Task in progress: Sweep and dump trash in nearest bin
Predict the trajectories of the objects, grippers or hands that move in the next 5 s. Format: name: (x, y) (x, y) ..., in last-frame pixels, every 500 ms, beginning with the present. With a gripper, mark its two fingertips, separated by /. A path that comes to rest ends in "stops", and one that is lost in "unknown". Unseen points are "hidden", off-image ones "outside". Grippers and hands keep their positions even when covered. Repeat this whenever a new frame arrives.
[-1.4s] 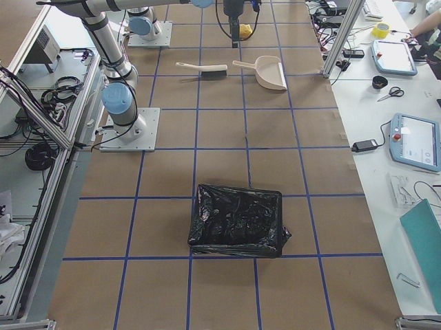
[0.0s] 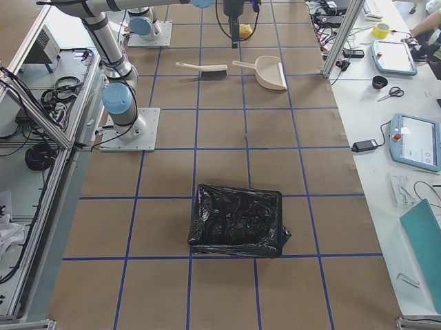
robot's left gripper: outside outside outside outside (245, 1)/(246, 9) (254, 17)/(254, 26) (259, 33)/(259, 43) (258, 48)/(259, 57) (250, 58)/(251, 67) (243, 62)/(244, 71) (242, 65)/(242, 72)
robot's right gripper: (233, 36)/(235, 49) (233, 36)/(235, 49) (234, 35)/(236, 48) (234, 35)/(236, 48) (226, 30)/(228, 44) (204, 37)/(207, 50) (193, 53)/(196, 64) (188, 62)/(190, 73) (186, 63)/(187, 73) (185, 64)/(186, 73) (186, 67)/(186, 70)

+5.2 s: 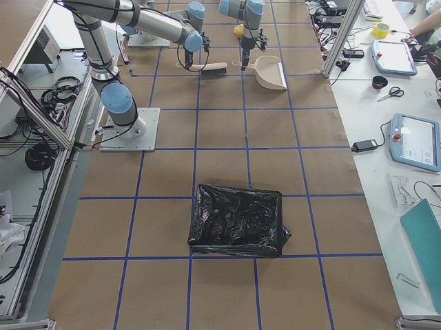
beige hand brush with black bristles: (206, 68) (205, 69) (205, 69) (209, 70) (212, 70) (216, 64) (221, 54) (225, 44) (228, 39) (232, 35) (232, 32)
beige dustpan: (267, 72) (269, 69) (270, 65) (269, 50) (268, 34) (263, 24) (255, 17) (248, 10) (245, 10) stops
robot's left gripper: (242, 66)/(242, 72) (241, 68)/(241, 71) (245, 58)/(244, 62) (251, 33)/(249, 36) (249, 18)/(246, 20) (248, 6)/(243, 7) outside outside outside outside outside
robot's right gripper: (186, 67)/(186, 70) (186, 66)/(185, 69) (185, 64)/(184, 67) (191, 64)/(188, 66) (195, 62)/(192, 64) (203, 54)/(200, 56) (207, 45)/(204, 46) (210, 35)/(207, 36) (212, 28)/(209, 29) (216, 26)/(213, 28) (216, 25)/(213, 27)

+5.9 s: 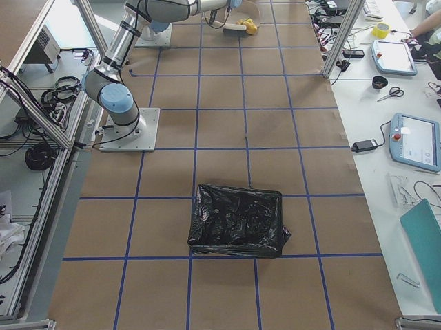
beige hand brush with black bristles: (231, 28) (231, 23) (231, 19) (235, 19) (241, 21) (245, 23) (246, 23) (241, 21) (239, 29) (238, 36) (228, 50)
yellow-orange lump of trash: (247, 25) (248, 25) (249, 24) (248, 21) (246, 18) (246, 17) (245, 16) hidden hidden (250, 13) (244, 7)
robot's right gripper: (211, 23)/(210, 26) (210, 21)/(211, 24) (209, 18)/(210, 21) (213, 13)/(212, 16) (226, 18)/(224, 21) (233, 23)/(231, 26) (226, 23)/(227, 27) (224, 21)/(225, 25) (223, 23)/(224, 27) (220, 33)/(220, 36) (207, 48)/(207, 50)

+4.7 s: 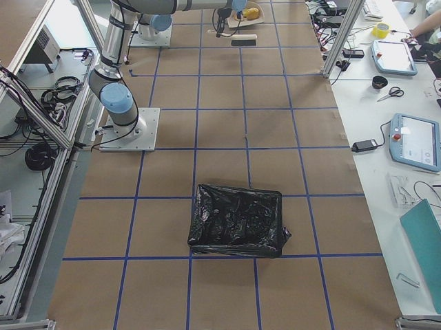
beige hand brush with black bristles: (237, 39) (224, 55) (219, 63) (218, 66) (218, 67) stops
beige dustpan: (245, 13) (243, 4) hidden hidden hidden hidden hidden hidden hidden hidden hidden
yellow-orange lump of trash: (250, 13) (242, 4) hidden hidden hidden hidden hidden hidden hidden hidden hidden
robot's left gripper: (242, 2)/(238, 2) outside outside outside outside outside outside outside outside outside outside
robot's right gripper: (217, 37)/(217, 39) (203, 53)/(203, 55) (198, 62)/(198, 65) (197, 61)/(196, 65) (197, 62)/(196, 65) (198, 63)/(197, 66) (202, 63)/(200, 69) (218, 49)/(213, 61) (229, 31)/(224, 43) (223, 19)/(217, 32) (228, 22)/(227, 35)

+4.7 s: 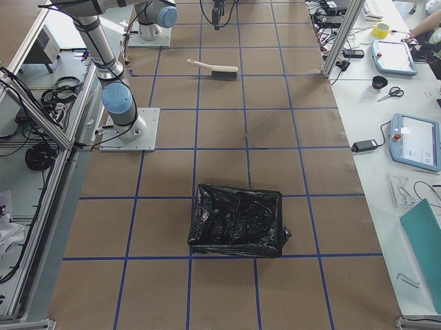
beige dustpan: hidden hidden hidden hidden hidden (280, 10) (279, 18) (277, 35) (280, 49) (280, 59) (278, 65)
robot's left gripper: outside outside outside outside outside outside (254, 6)/(252, 8) (251, 25)/(250, 28) (255, 39)/(254, 42) (256, 51)/(256, 54) (254, 58)/(254, 61)
robot's right gripper: (222, 18)/(217, 31) (232, 25)/(232, 39) (234, 36)/(236, 49) stops

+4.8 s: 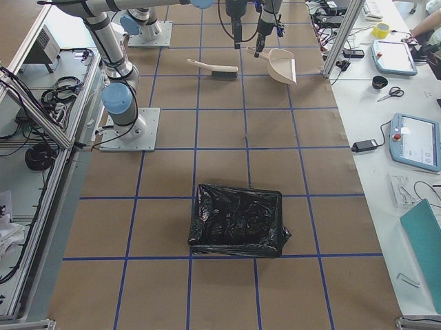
beige dustpan: (279, 65) (277, 66) (276, 68) (274, 69) stops
robot's left gripper: (255, 56)/(255, 59) (253, 59)/(253, 62) (252, 60)/(252, 63) (250, 61)/(251, 64) (249, 62)/(249, 66) (250, 58)/(251, 67) (251, 48)/(252, 58) (249, 34)/(249, 45) (242, 21)/(242, 32) (232, 1)/(232, 11) outside

